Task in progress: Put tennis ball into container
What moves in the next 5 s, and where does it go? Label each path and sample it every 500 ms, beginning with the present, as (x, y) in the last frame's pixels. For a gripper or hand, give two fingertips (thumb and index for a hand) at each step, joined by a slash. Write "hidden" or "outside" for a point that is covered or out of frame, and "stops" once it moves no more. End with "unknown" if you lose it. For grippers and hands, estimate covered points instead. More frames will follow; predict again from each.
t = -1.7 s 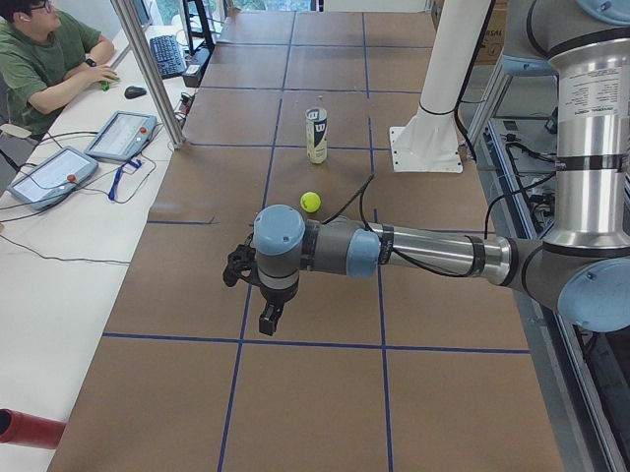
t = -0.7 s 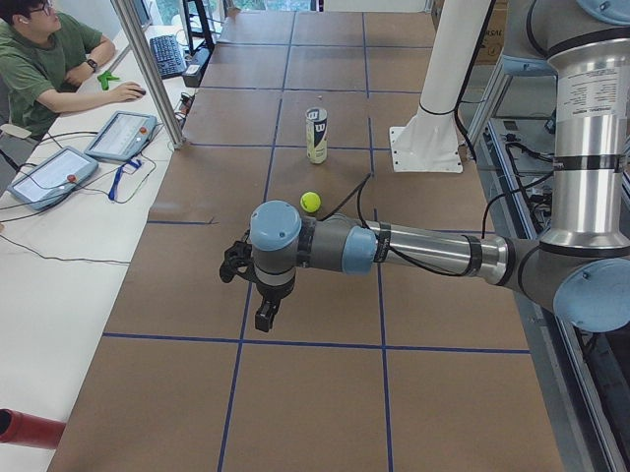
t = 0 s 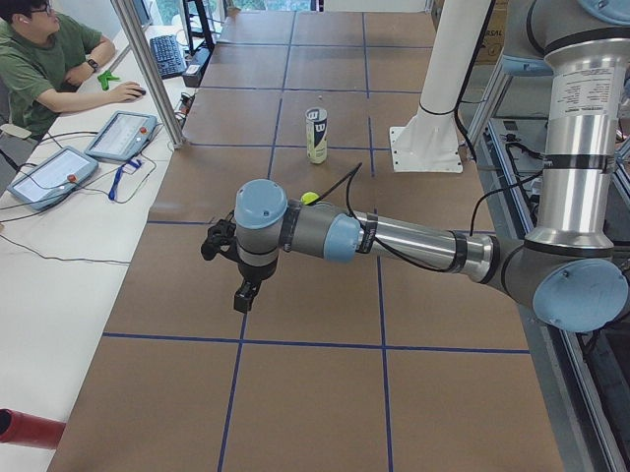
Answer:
yellow tennis ball: (310, 202) (310, 202) (310, 202) (310, 202) (310, 202) (310, 202) (310, 202) (310, 200) (312, 173) (312, 144) (310, 112)
black robot gripper: (240, 312)/(244, 305) (245, 272)/(249, 266) (252, 233)/(255, 227) (282, 205)/(283, 199) (294, 205)/(295, 198) (305, 207)/(305, 199) (312, 209)/(311, 200) (313, 209)/(312, 199) (315, 183)/(315, 173) (316, 154)/(315, 144) (314, 121)/(313, 111)
human hand on the right: (66, 76)/(68, 83) (65, 76)/(67, 83) (65, 76)/(67, 83) (65, 76)/(67, 83) (102, 63)/(107, 67) (141, 49)/(150, 50) (162, 41)/(173, 40) (162, 41)/(173, 40) (162, 41)/(173, 40) (145, 48)/(155, 48) (103, 64)/(111, 68)

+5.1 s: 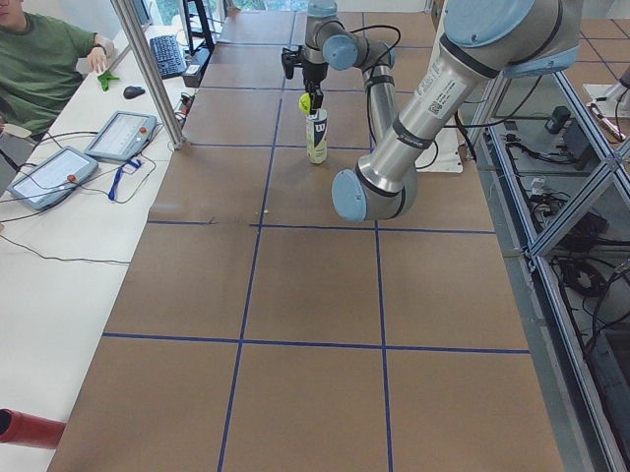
yellow tennis ball: (309, 103) (311, 103) (313, 103) (314, 108) (315, 113) (316, 117) hidden hidden hidden (316, 117) (316, 117)
black robot gripper: (314, 112)/(312, 102) (316, 112)/(313, 102) (318, 111)/(315, 102) (319, 111)/(316, 102) (321, 111)/(318, 102) (313, 122)/(311, 113) (283, 160)/(284, 152) (266, 208)/(268, 201) (273, 276)/(275, 268) (280, 344)/(282, 335) (280, 350)/(282, 341)
human hand on the left: outside outside outside outside outside outside outside (53, 117)/(57, 125) (54, 116)/(58, 123) (54, 114)/(59, 120) (41, 118)/(43, 125)
human hand on the right: (92, 68)/(99, 73) (92, 73)/(100, 78) (93, 79)/(100, 83) (93, 79)/(100, 84) (92, 78)/(100, 82) (91, 77)/(99, 81) (91, 72)/(98, 78) (86, 74)/(93, 80) (75, 85)/(82, 91) (63, 96)/(70, 102) (63, 88)/(67, 94)

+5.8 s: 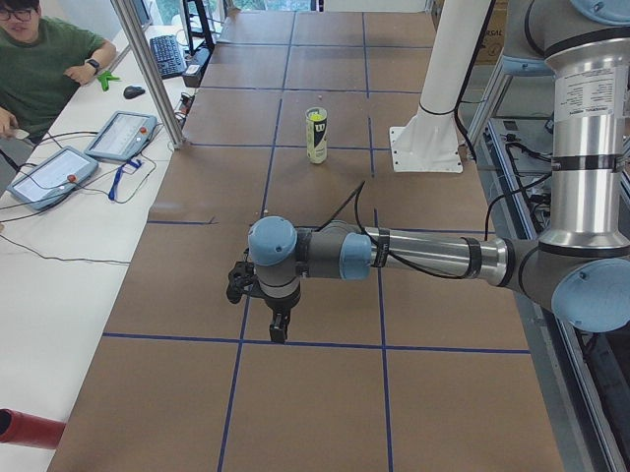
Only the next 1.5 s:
human hand on the left: (17, 125)/(13, 135) (30, 114)/(28, 122) (43, 102)/(43, 110) (56, 91)/(58, 97)

